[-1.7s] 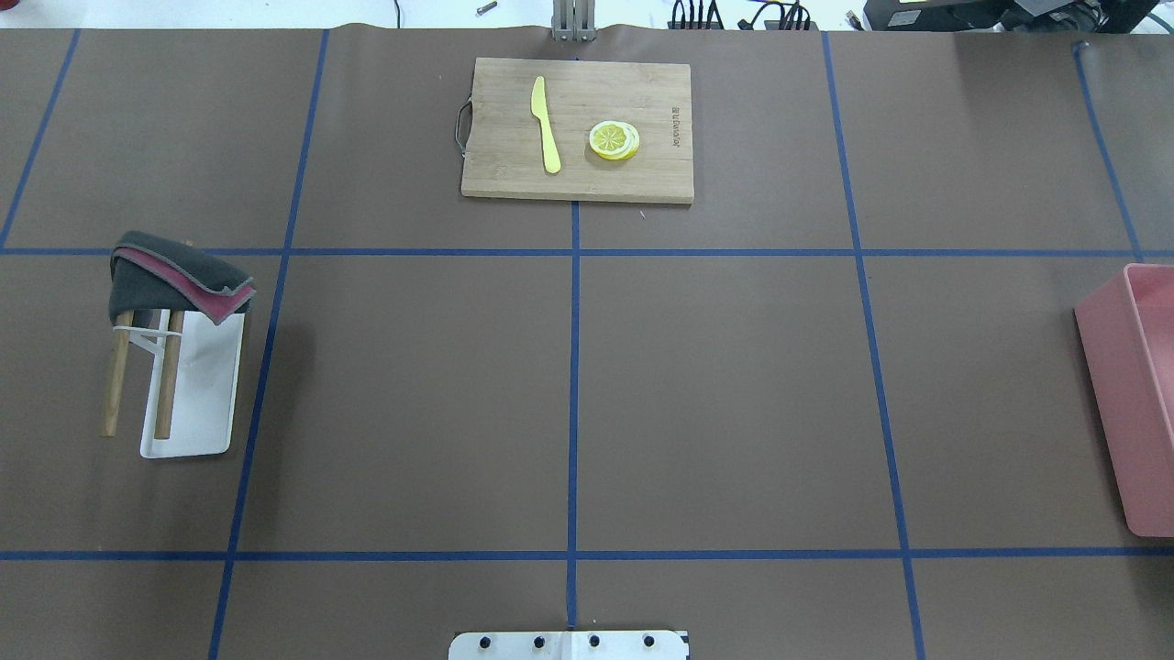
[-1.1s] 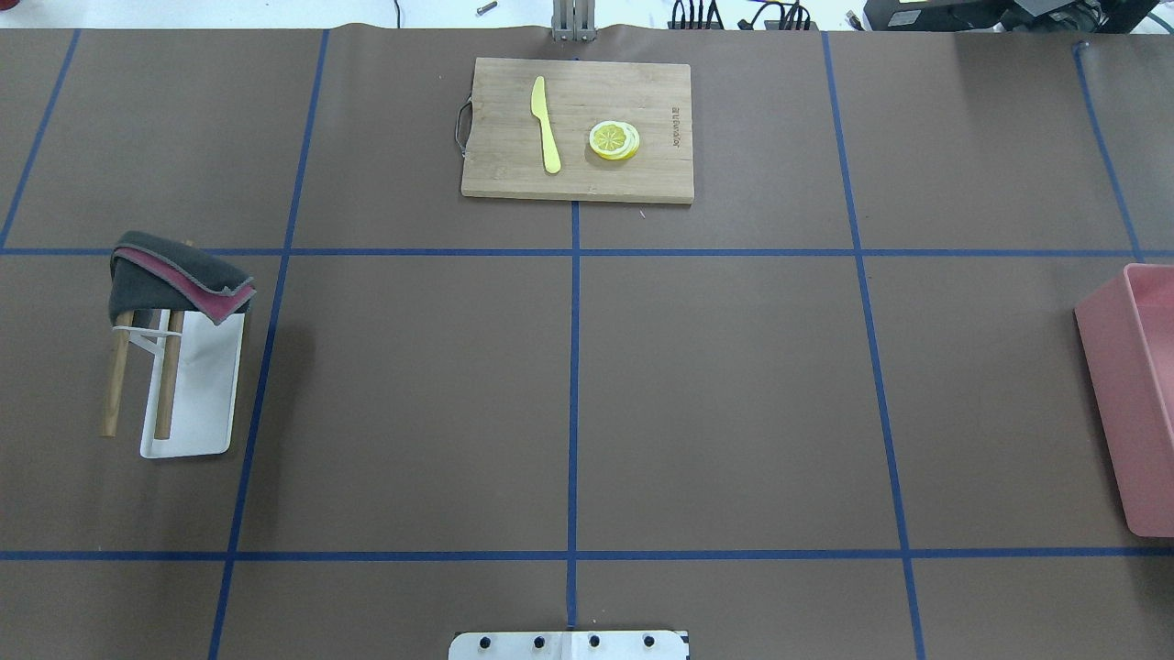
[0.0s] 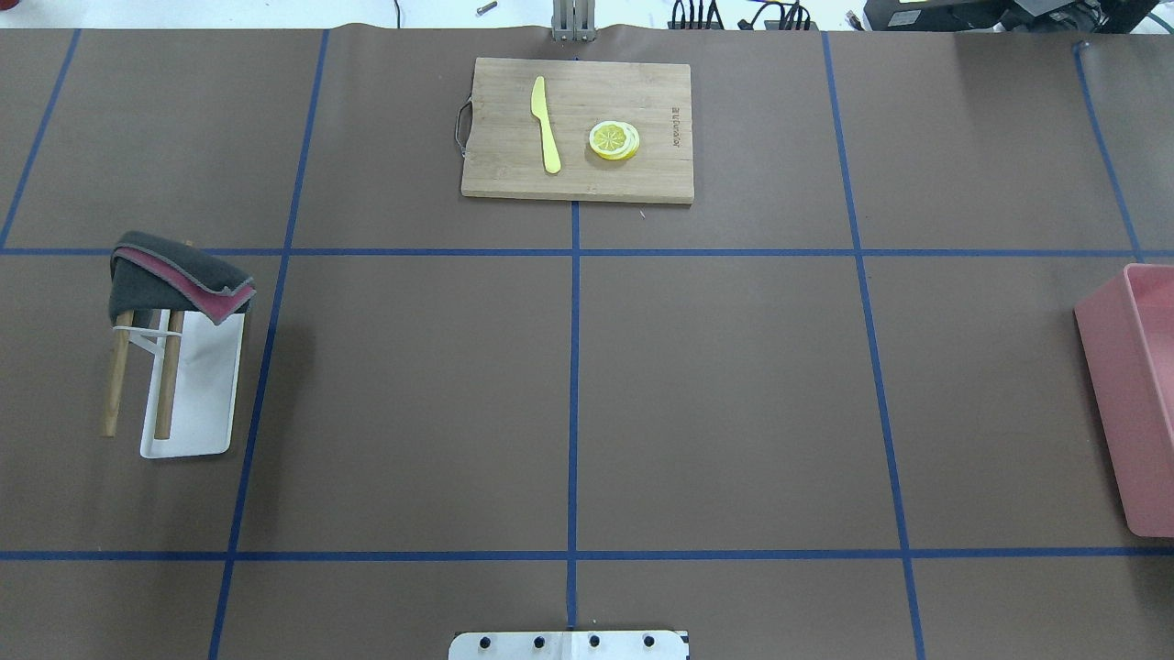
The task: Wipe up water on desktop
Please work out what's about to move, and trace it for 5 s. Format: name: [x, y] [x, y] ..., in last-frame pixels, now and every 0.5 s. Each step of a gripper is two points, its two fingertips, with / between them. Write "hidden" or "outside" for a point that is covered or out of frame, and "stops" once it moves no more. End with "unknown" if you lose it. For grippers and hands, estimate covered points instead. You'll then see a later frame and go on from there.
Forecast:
robot's left gripper: outside outside outside outside/[26, 175] [53, 216]/[118, 182] [86, 235]/[150, 204] [99, 246]/[157, 219] [125, 243]/[149, 232] [137, 243]/[140, 242] [134, 243]/[134, 243] [99, 249]/[118, 239]
robot's right gripper: outside outside outside outside outside outside outside outside [1169, 199]/outside [1120, 203]/outside [1106, 210]/[1164, 186]

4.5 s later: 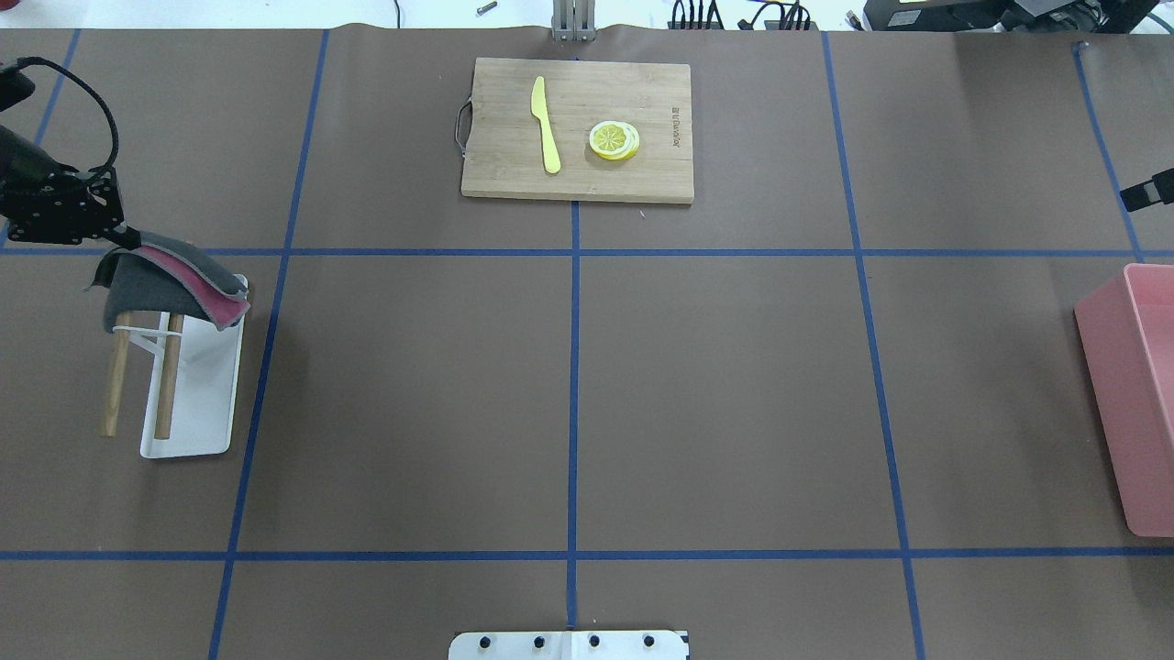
grey and pink cloth: [171, 282] [171, 282] [171, 282] [171, 282] [171, 282] [171, 282] [170, 281] [169, 278] [173, 261] [200, 202] [247, 160]
robot's left gripper: [135, 243]/[135, 243] [102, 248]/[117, 240] [80, 256]/[132, 229] [88, 255]/[136, 230] [110, 246]/[137, 233] [114, 246]/[137, 233] [118, 245]/[136, 236] [125, 238]/[127, 237] [57, 186]/[58, 185] [44, 125]/[46, 124] [208, 113]/[209, 111]
robot's right gripper: [1121, 203]/outside [1107, 209]/[1165, 185] [1087, 221]/[1144, 195] [1074, 227]/[1129, 200] [1073, 227]/[1128, 200] [1073, 227]/[1128, 201] [1072, 226]/[1128, 201] [1071, 224]/[1127, 199] [1055, 214]/[1110, 185] [940, 224]/[986, 188] [779, 267]/[822, 216]

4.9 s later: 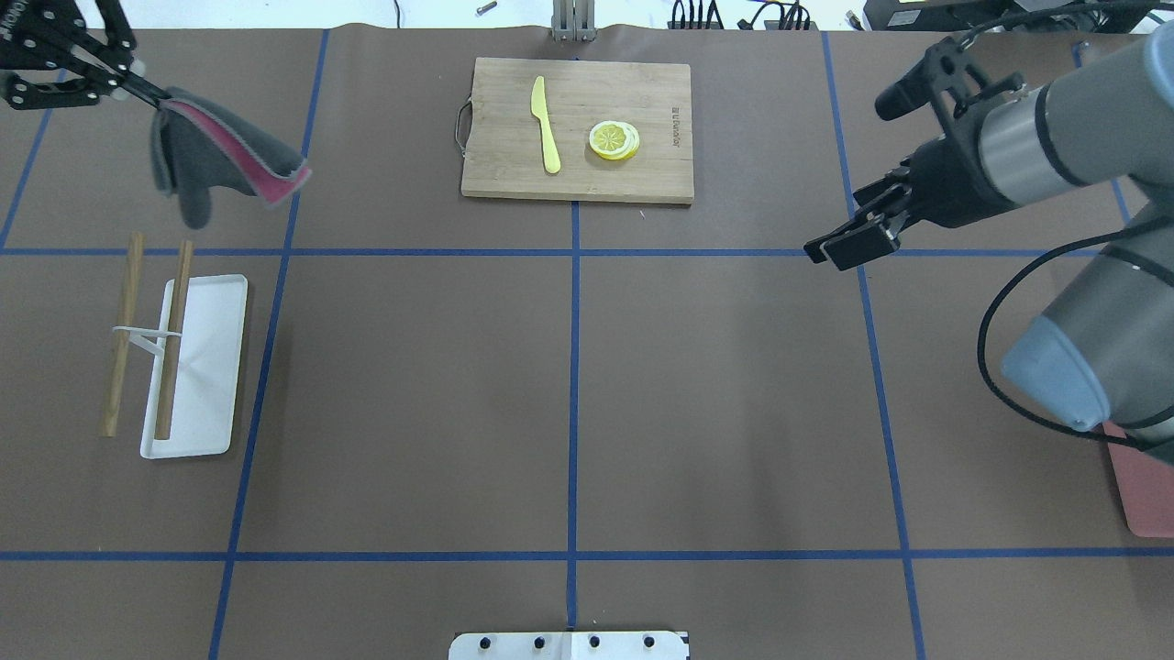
grey and pink cloth: [220, 156] [341, 176] [461, 195] [556, 241] [618, 308] [622, 333] [604, 338] stops
robot's left gripper: [167, 105]/[169, 103] [304, 132]/[305, 130] [437, 144]/[438, 143] [524, 193]/[524, 191] [586, 270]/[586, 268] [589, 295]/[589, 293] [575, 302]/[575, 300] [576, 302]/[576, 300] [577, 301]/[577, 300] [578, 301]/[578, 299] [567, 304]/[571, 288]
robot's right gripper: [807, 254]/[850, 206] [698, 318]/[743, 264] [647, 351]/[693, 294] [618, 352]/[665, 294] [612, 349]/[660, 293] [613, 345]/[657, 296] [618, 337]/[646, 307] [620, 341]/[639, 320] [620, 351]/[643, 325] [629, 343]/[633, 338] [630, 342]/[632, 340]

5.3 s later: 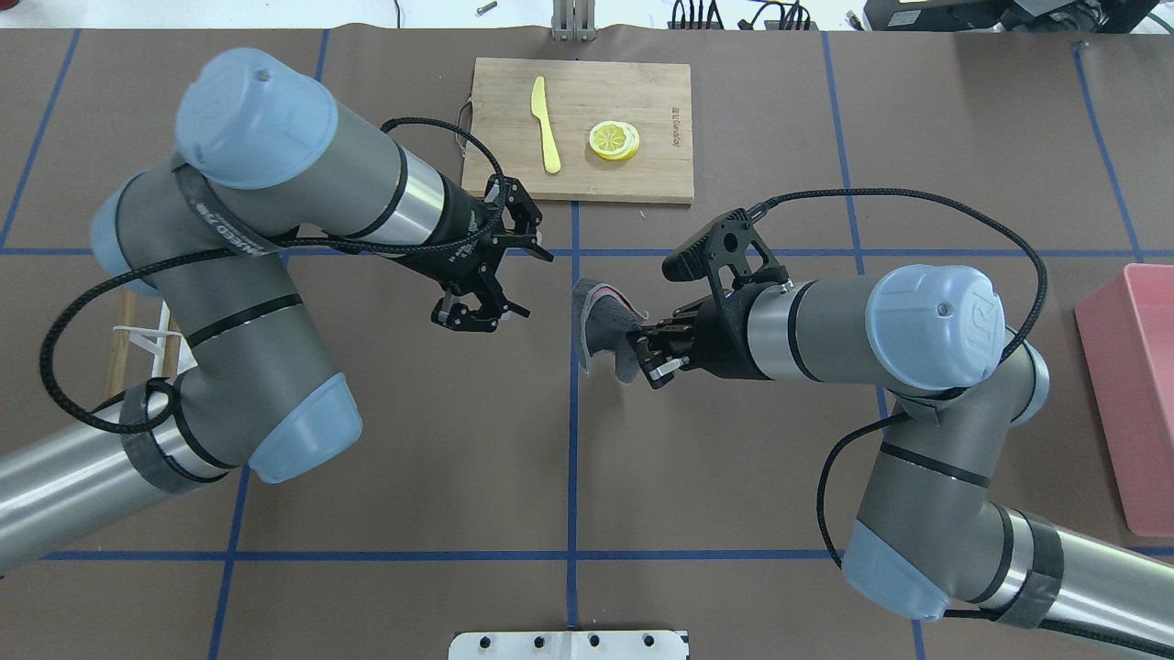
grey and pink cloth: [609, 328] [630, 320] [705, 283] [840, 259] [921, 283] [946, 295] hidden [862, 435] [843, 437] [874, 395] [934, 326]
robot's left gripper: [528, 300]/[542, 267] [408, 267]/[458, 201] [291, 225]/[352, 178] [205, 206]/[271, 166] [165, 215]/[232, 180] [146, 220]/[215, 186] [143, 220]/[211, 186] [142, 220]/[210, 186] [143, 219]/[211, 185] [147, 214]/[215, 180] [149, 211]/[216, 177]
robot's right gripper: [631, 341]/[634, 339] [642, 338]/[644, 336] [724, 295]/[727, 293] [869, 256]/[871, 254] [962, 271]/[964, 268] [951, 314]/[953, 311] [903, 379]/[904, 376] [847, 452]/[848, 450] [828, 485]/[830, 483] [892, 384]/[894, 381] [953, 302]/[954, 300]

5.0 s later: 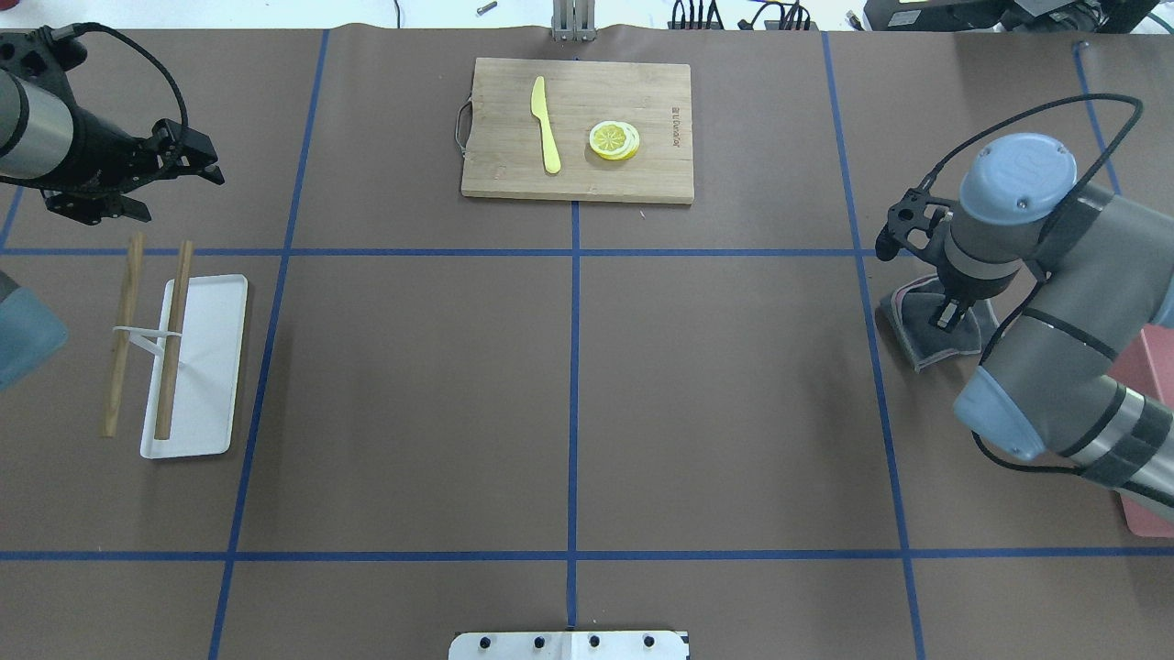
grey and pink cloth: [937, 323] [933, 324] [934, 384] [947, 450] [921, 410] [928, 300] [997, 178] hidden hidden hidden [1168, 376]
robot's right gripper: [954, 300]/[955, 298] [938, 319]/[939, 316] [972, 427]/[973, 425] [973, 479]/[974, 476] [917, 406]/[919, 403] [942, 290]/[943, 288] [993, 162]/[996, 160] outside outside outside outside

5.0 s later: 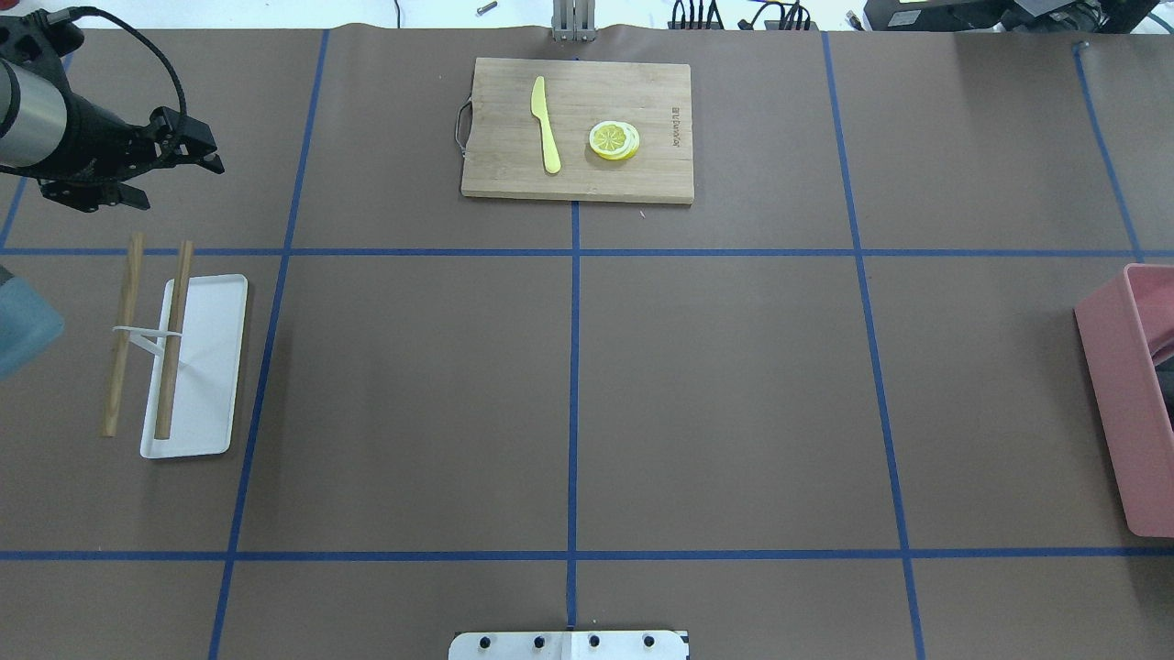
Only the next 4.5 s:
robot's left gripper: [144, 199]/[213, 167] outside/[54, 184] outside outside outside outside stops

